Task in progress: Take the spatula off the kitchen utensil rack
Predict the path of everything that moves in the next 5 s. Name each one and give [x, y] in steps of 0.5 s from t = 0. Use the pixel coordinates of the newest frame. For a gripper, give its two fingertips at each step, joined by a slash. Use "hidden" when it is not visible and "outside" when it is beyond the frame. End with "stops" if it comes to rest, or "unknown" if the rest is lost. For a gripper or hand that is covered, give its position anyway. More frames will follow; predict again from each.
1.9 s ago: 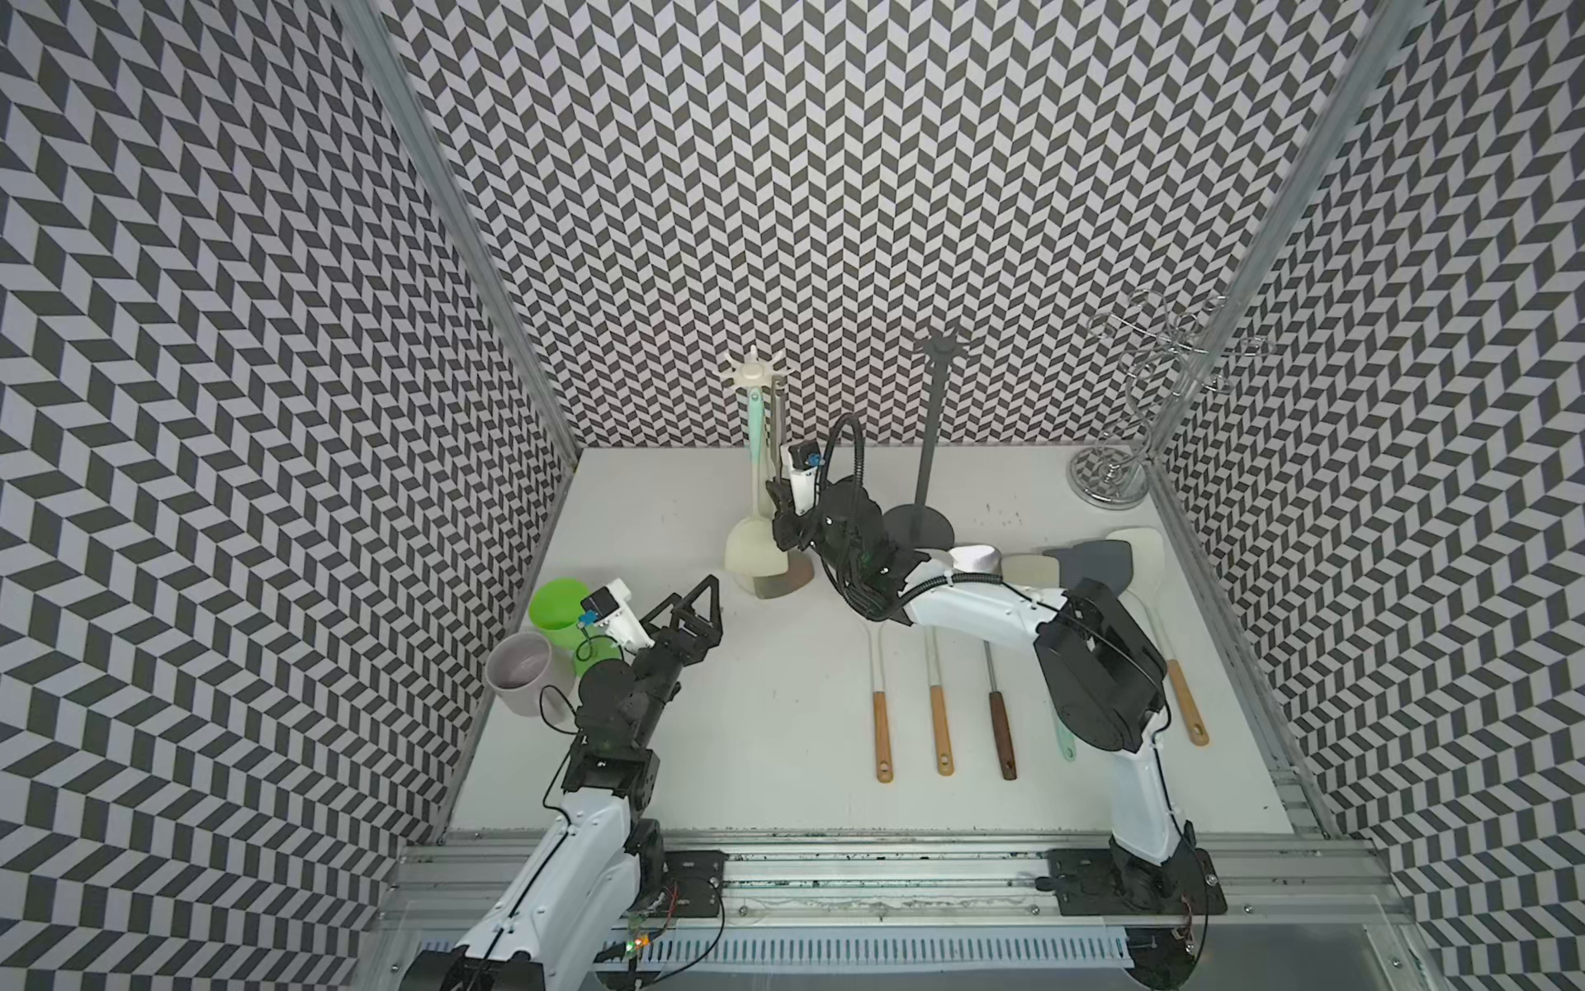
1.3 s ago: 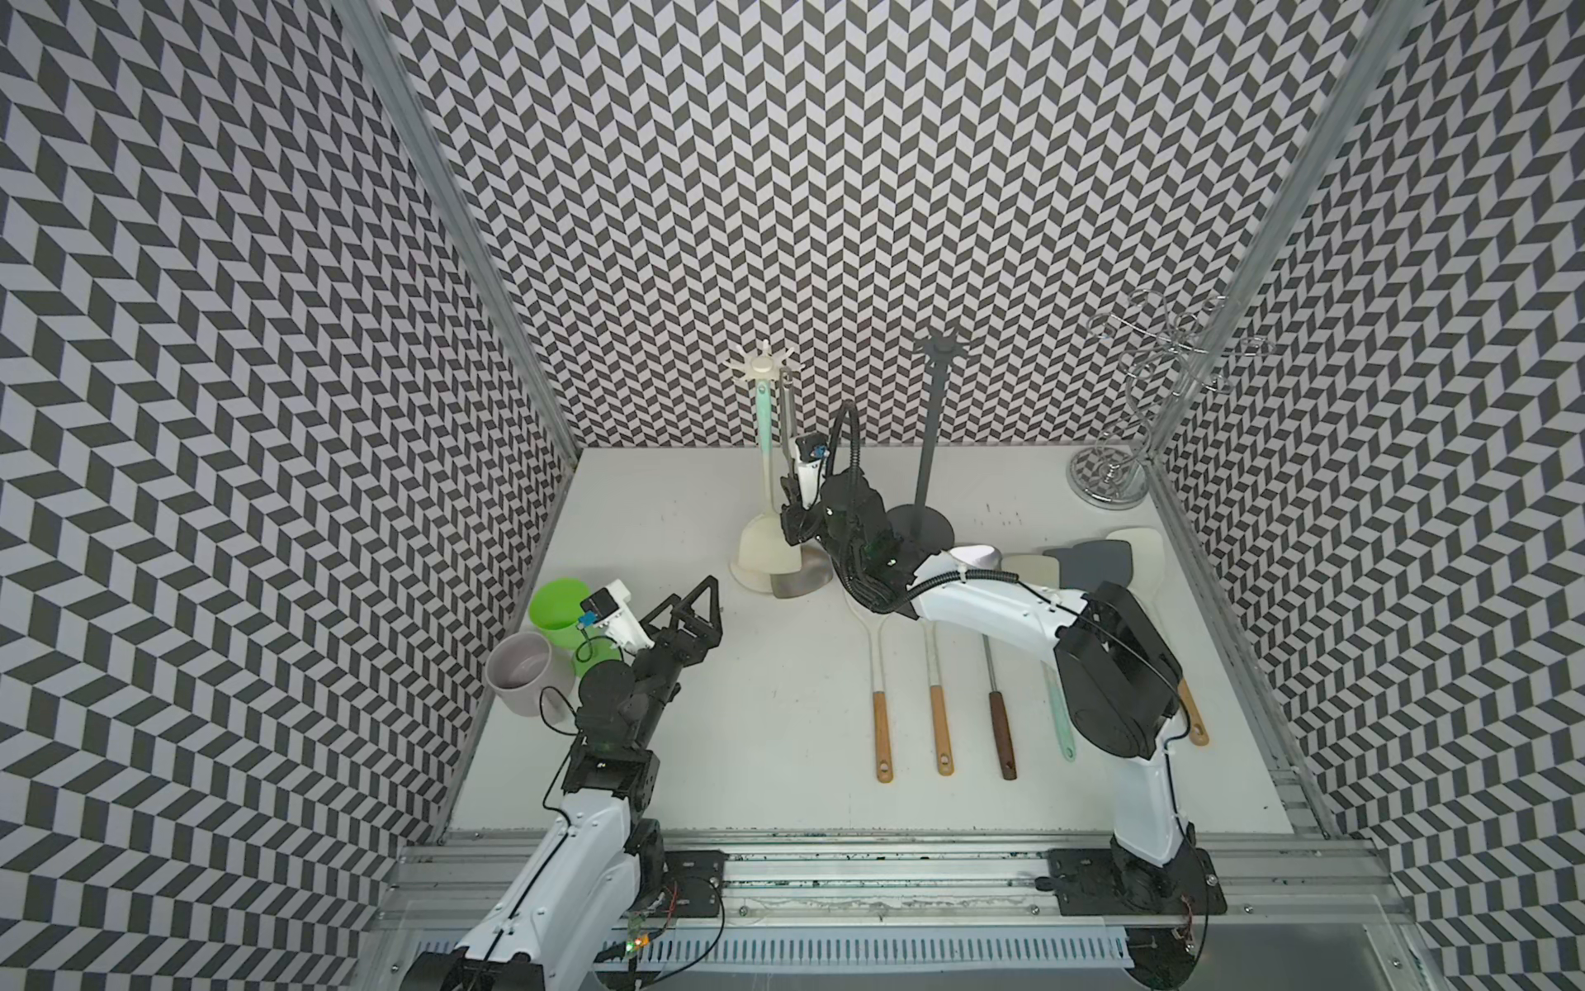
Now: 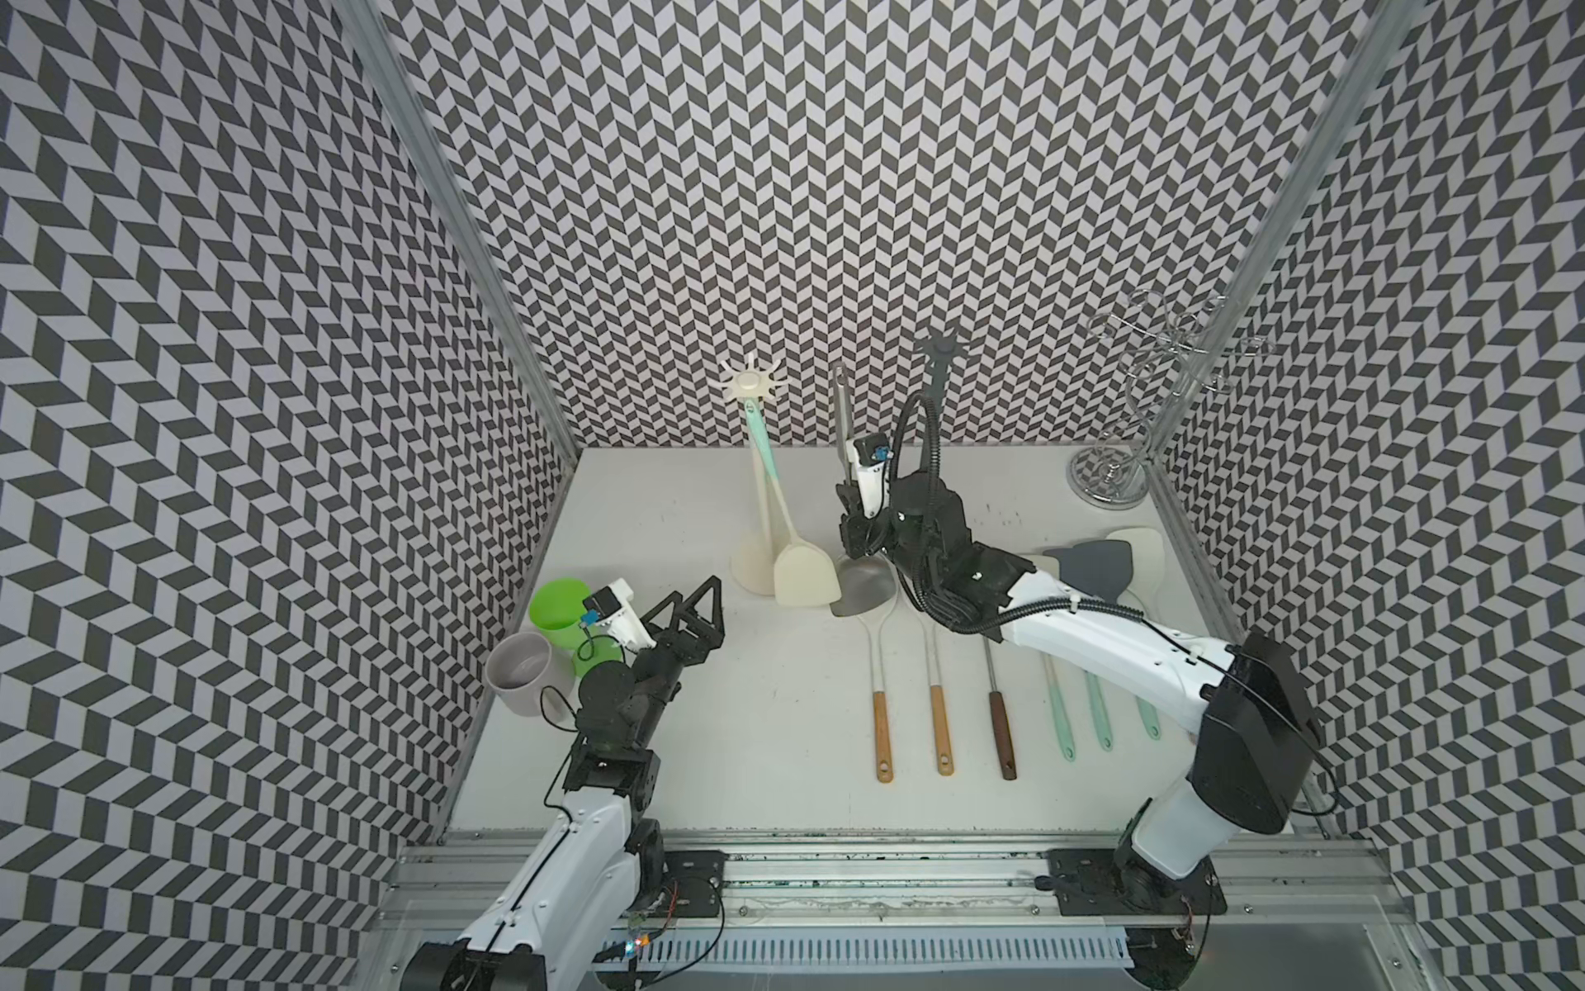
all-steel spatula: [854, 510] [889, 515] [899, 538] [873, 582] [847, 626] [834, 642] [830, 643] [826, 644] [820, 644] [807, 643] [795, 642]
cream spatula with mint handle: [785, 515] [763, 495] stops
robot's left gripper: [680, 593]/[717, 580] [700, 591]/[739, 586] [732, 585]/[768, 599] [759, 584]/[785, 610] [761, 587]/[774, 602] [777, 592]/[781, 598] [773, 591]/[777, 598] [761, 593]/[766, 600] [745, 596]/[751, 602] [719, 606]/[726, 613] [708, 607]/[715, 615]
robot's right gripper: [841, 485]/[847, 482] [880, 488]/[887, 486] [886, 533]/[891, 529] [844, 626]/[847, 620] [837, 643]/[840, 637] [829, 633]/[832, 627] [821, 637]/[830, 620] [810, 644]/[861, 586] [817, 665]/[851, 655] [787, 642]/[800, 684] [783, 621]/[784, 656]

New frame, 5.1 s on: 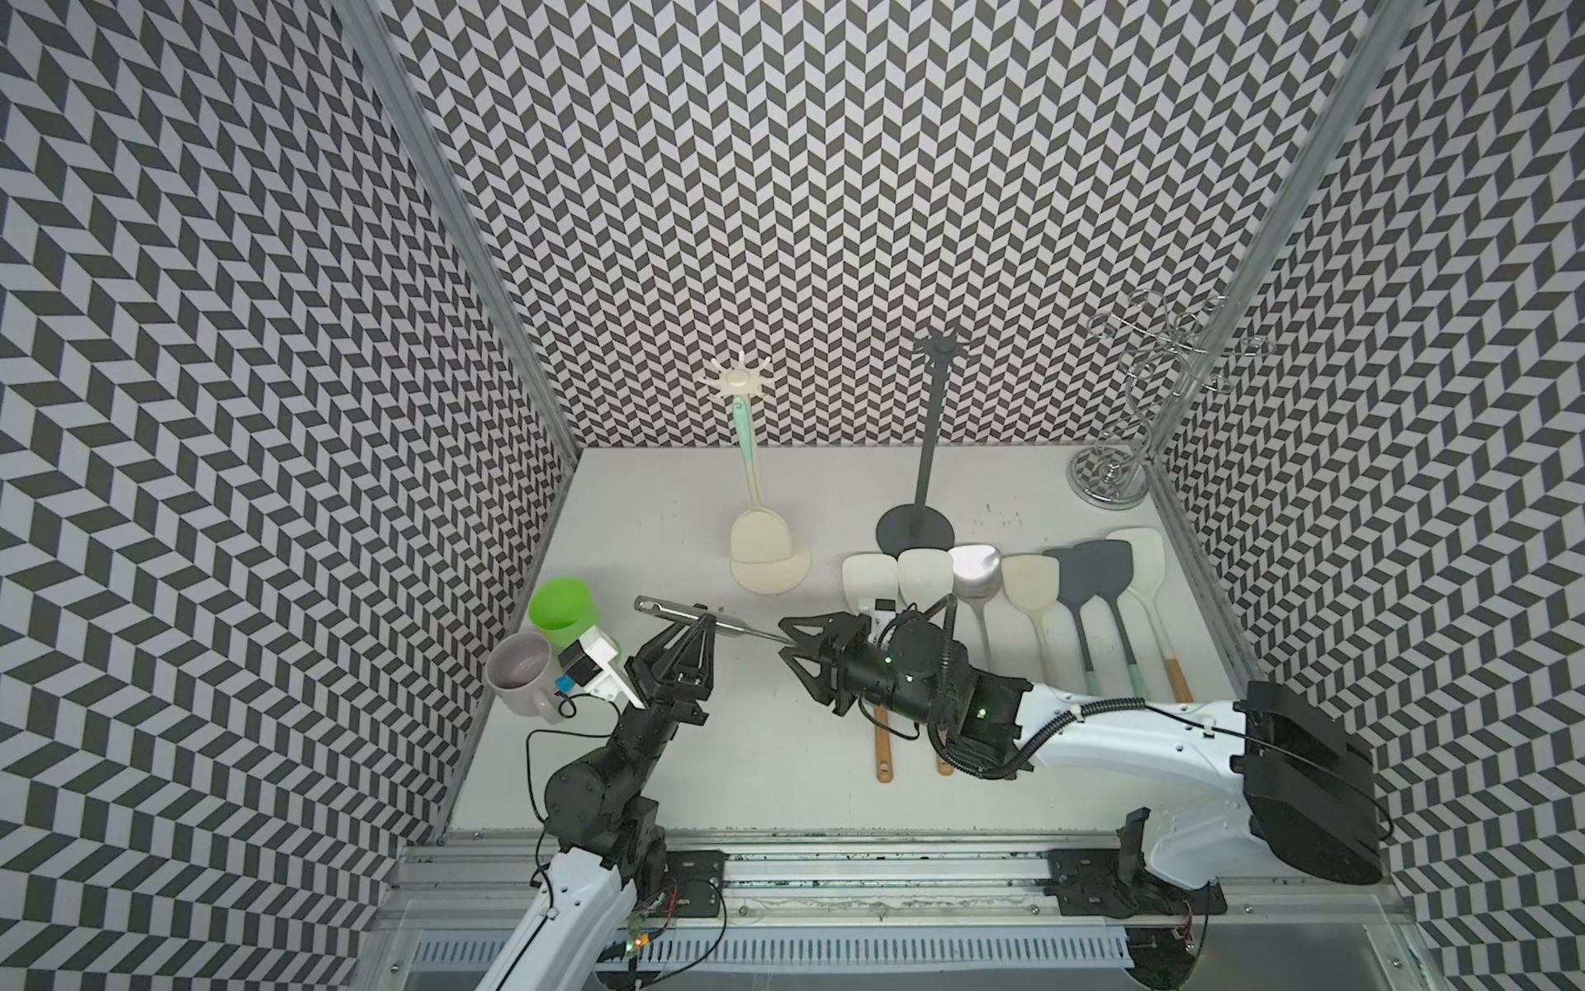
all-steel spatula: [792, 642] [834, 585] [918, 522] [887, 542] [827, 600] [819, 634] [822, 652] [824, 656] [818, 652] stops
robot's left gripper: [707, 607]/[714, 615] [723, 605]/[730, 611] [714, 592]/[748, 616] [693, 595]/[734, 594] stops
robot's right gripper: [785, 617]/[785, 645] [814, 574]/[813, 579] [923, 511]/[924, 515] [866, 537]/[871, 538] [813, 619]/[818, 619] [815, 633]/[820, 633] [817, 648]/[821, 648] [820, 651]/[825, 651] [811, 654]/[815, 654] [806, 638]/[811, 639] [812, 639]/[816, 640]

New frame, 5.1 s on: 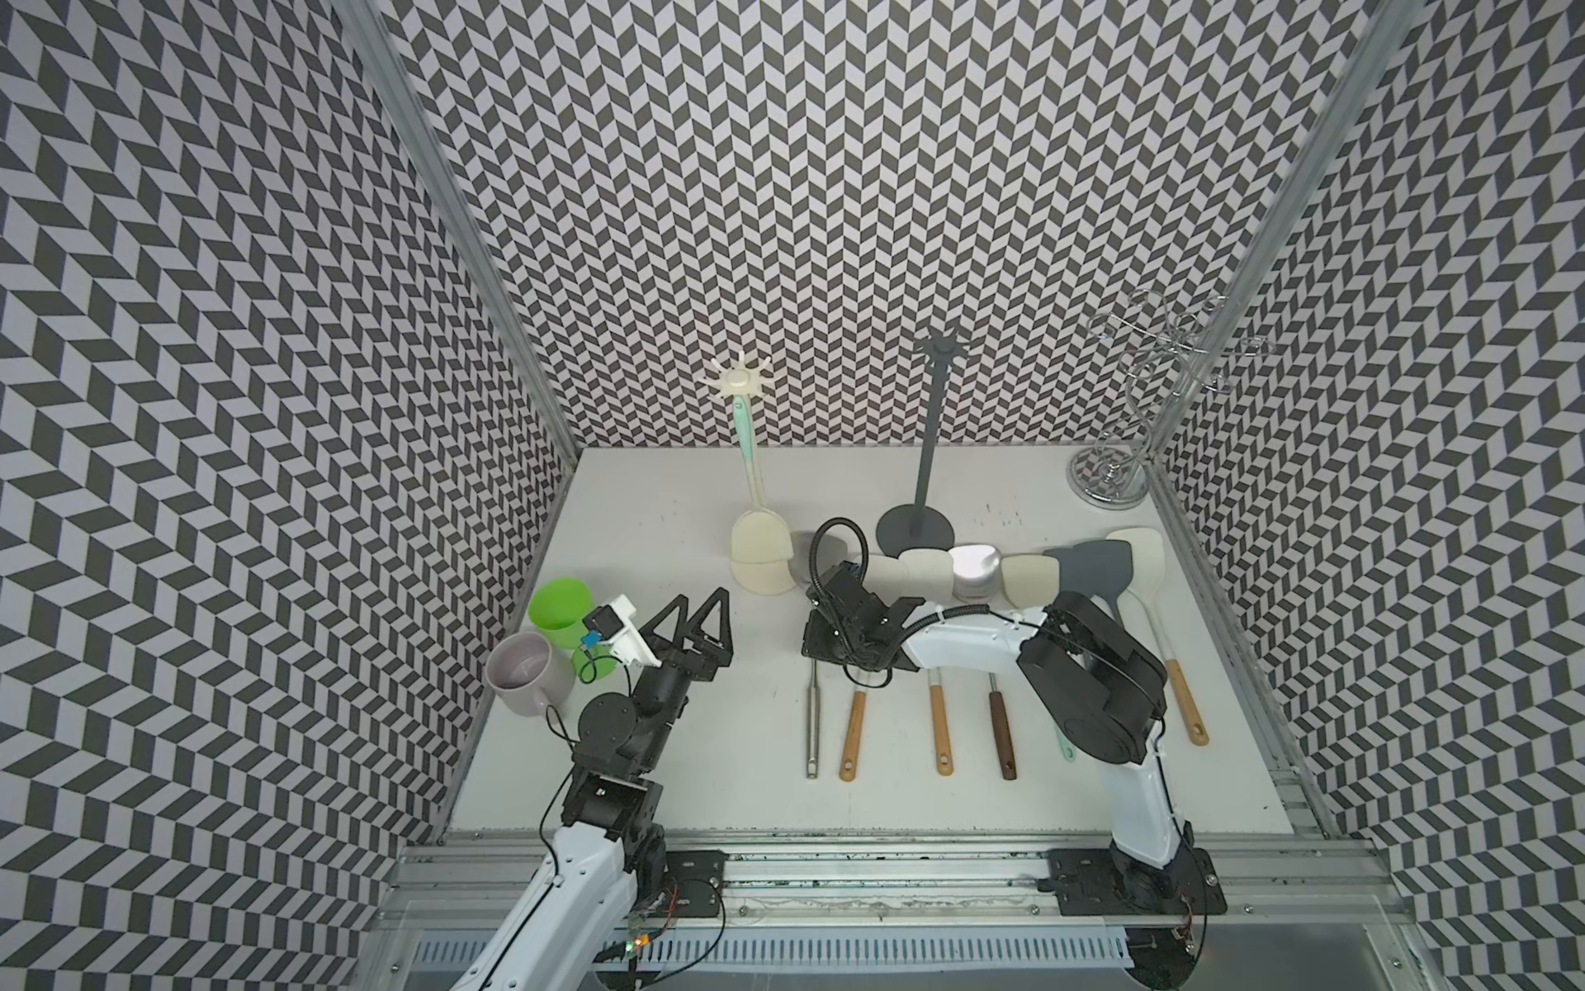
robot's left gripper: [686, 597]/[725, 591] [686, 597]/[725, 591] [692, 600]/[731, 593] [695, 601]/[734, 593] [695, 600]/[734, 593] [695, 600]/[734, 593] [697, 598]/[737, 594] [694, 586]/[732, 599] [687, 587]/[728, 600] [710, 556]/[762, 553] [708, 503]/[768, 503]
robot's right gripper: [811, 639]/[816, 640] [798, 638]/[821, 644] [785, 633]/[820, 632] [838, 697]/[881, 686] [852, 711]/[879, 701] [859, 708]/[883, 700] [850, 697]/[890, 683] [886, 650]/[945, 623] [953, 622]/[1011, 606] [944, 622]/[994, 615] [949, 623]/[998, 617]

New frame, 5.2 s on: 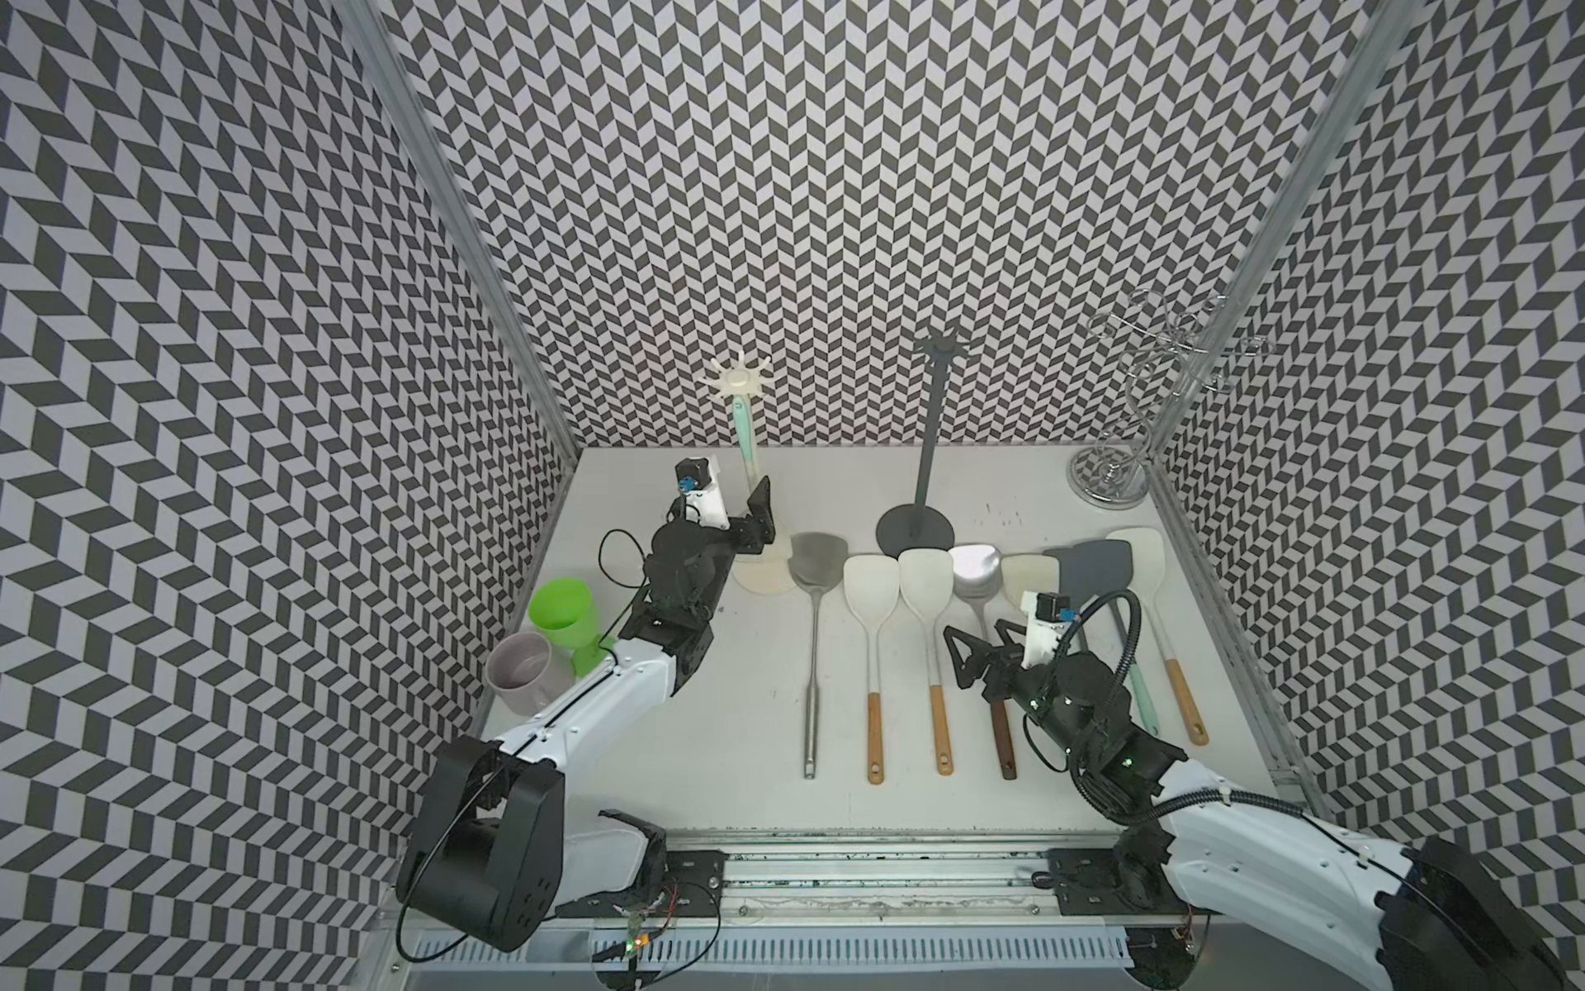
cream spatula with mint handle: [753, 491] [752, 494] [750, 498] [750, 493] [750, 488] [738, 513] [807, 567] [853, 580] [873, 583] [864, 577] [847, 568]
robot's left gripper: [716, 479]/[767, 480] [739, 461]/[754, 462] [740, 466]/[747, 467] [734, 483]/[741, 483] [741, 458]/[748, 459] [724, 484]/[730, 485] [805, 535]/[812, 539] [882, 561]/[888, 567] [886, 570]/[892, 576] [837, 521]/[899, 564] [789, 550]/[797, 532]
robot's right gripper: [947, 629]/[997, 624] [938, 631]/[988, 625] [937, 632]/[987, 626] [936, 633]/[986, 627] [934, 632]/[985, 626] [921, 645]/[962, 625] [926, 591]/[960, 562] [897, 563]/[923, 531] [892, 544]/[908, 526] stops

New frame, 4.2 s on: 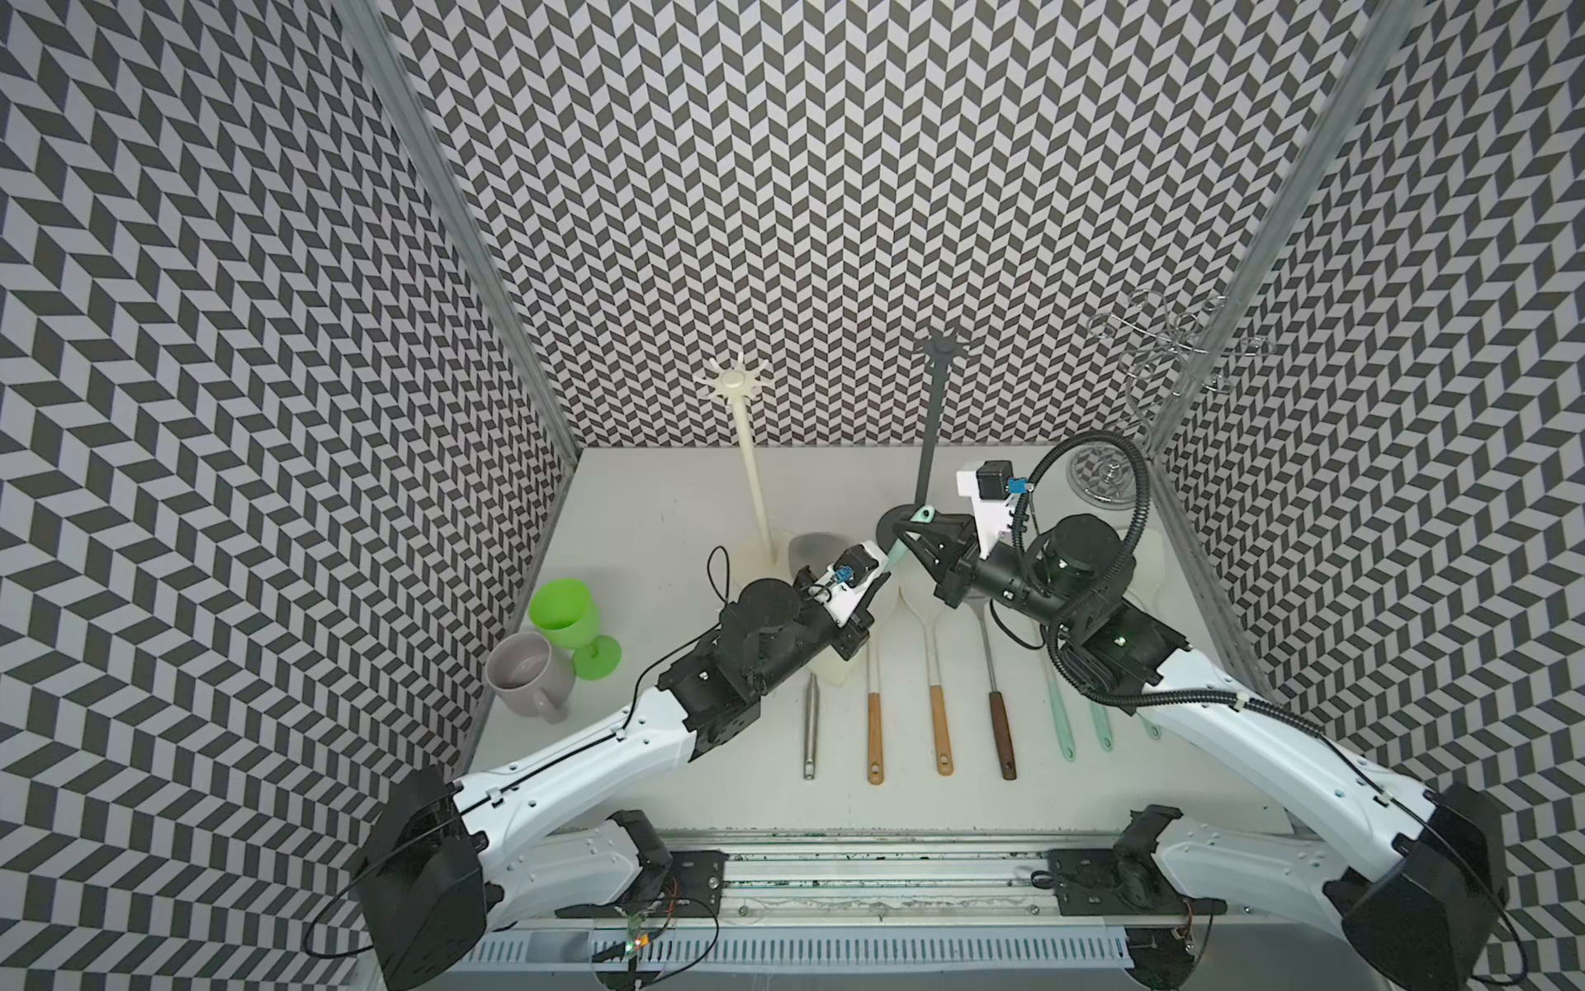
cream spatula with mint handle: [874, 582] [857, 574] [840, 565] [823, 564] [807, 575] [795, 578] [749, 556] [705, 548] [729, 591] [752, 630] [762, 653]
robot's left gripper: [883, 568]/[890, 575] [785, 502]/[839, 520] [802, 580]/[790, 544] [807, 602]/[778, 557] [828, 602]/[808, 562] [812, 568]/[811, 565] [780, 562]/[777, 556] [734, 550]/[737, 546] [738, 604]/[744, 602] [759, 647]/[765, 647] [762, 670]/[769, 670]
robot's right gripper: [895, 525]/[899, 522] [910, 534]/[916, 528] [896, 546]/[904, 539] [855, 576]/[864, 569] [834, 590]/[843, 583] [835, 603]/[843, 596] [843, 630]/[882, 599] [843, 634]/[890, 591] [872, 634]/[924, 603] [920, 615]/[973, 593] [931, 608]/[984, 590]

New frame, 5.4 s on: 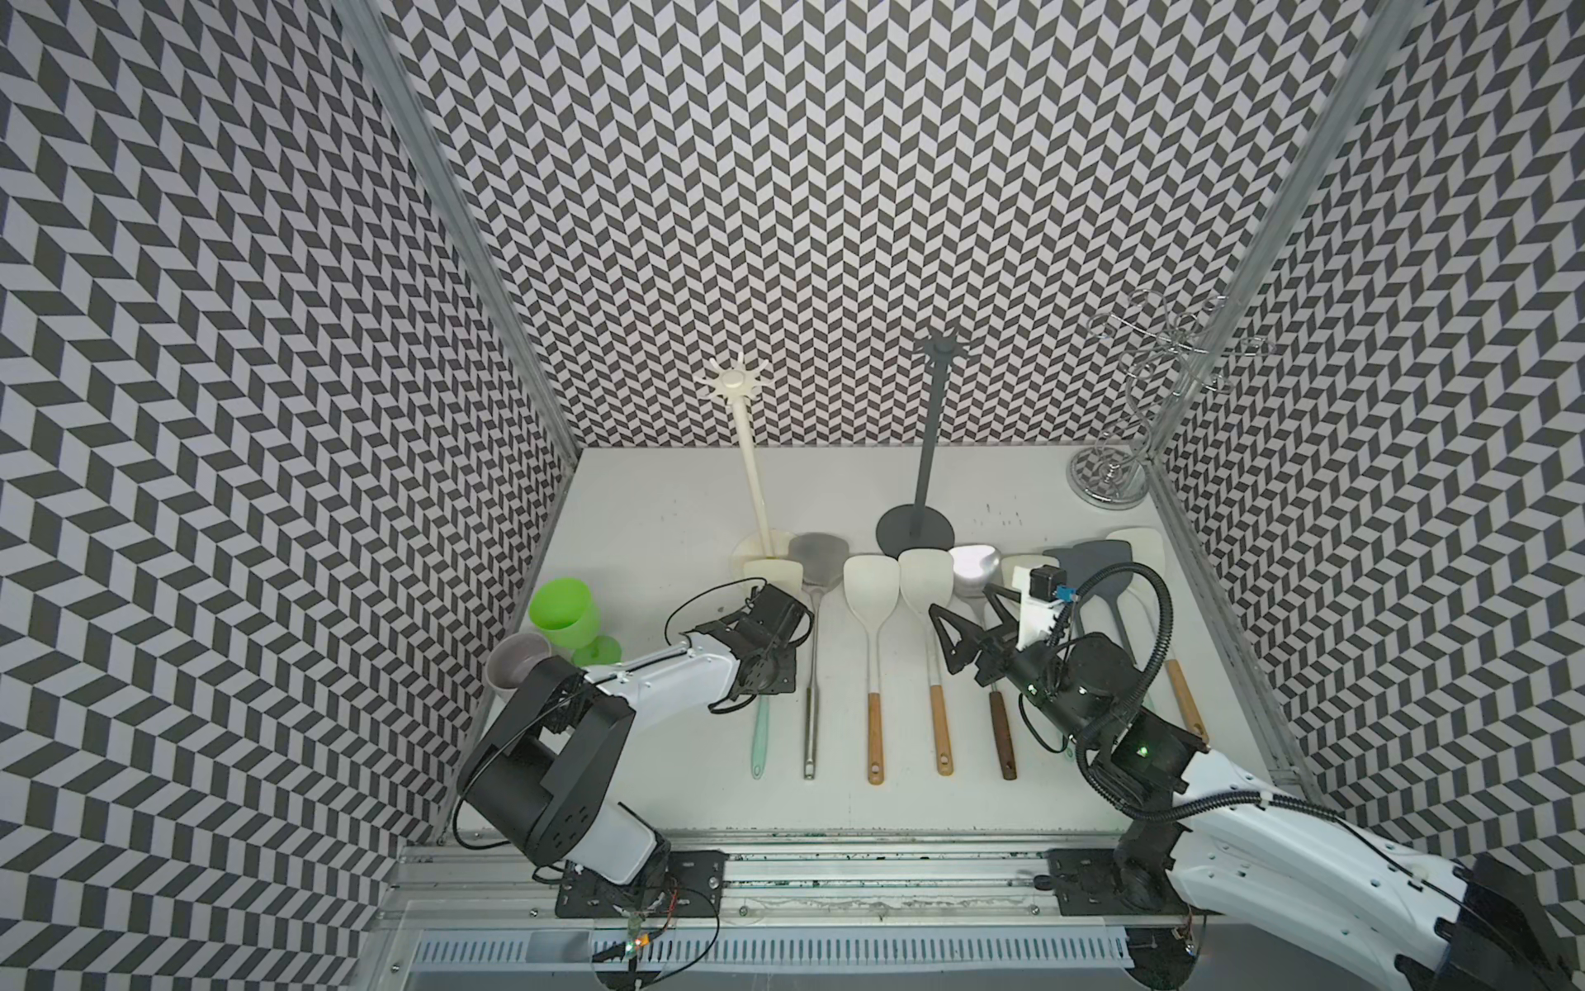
robot's left gripper: [766, 673]/[772, 673] [766, 670]/[772, 670] [762, 668]/[775, 667] [750, 660]/[777, 659] [753, 615]/[812, 612] [723, 600]/[780, 604] [713, 560]/[779, 566] [629, 580]/[698, 571] [628, 615]/[695, 610] [630, 600]/[693, 593] [633, 578]/[695, 573]
robot's right gripper: [933, 605]/[986, 588] [935, 607]/[987, 590] [936, 606]/[988, 590] [934, 608]/[987, 590] [951, 623]/[993, 589] [1012, 670]/[1040, 614] [958, 607]/[1015, 571] [1062, 568]/[1136, 566] [1100, 595]/[1173, 612] [1088, 596]/[1158, 616] [1063, 576]/[1131, 586]

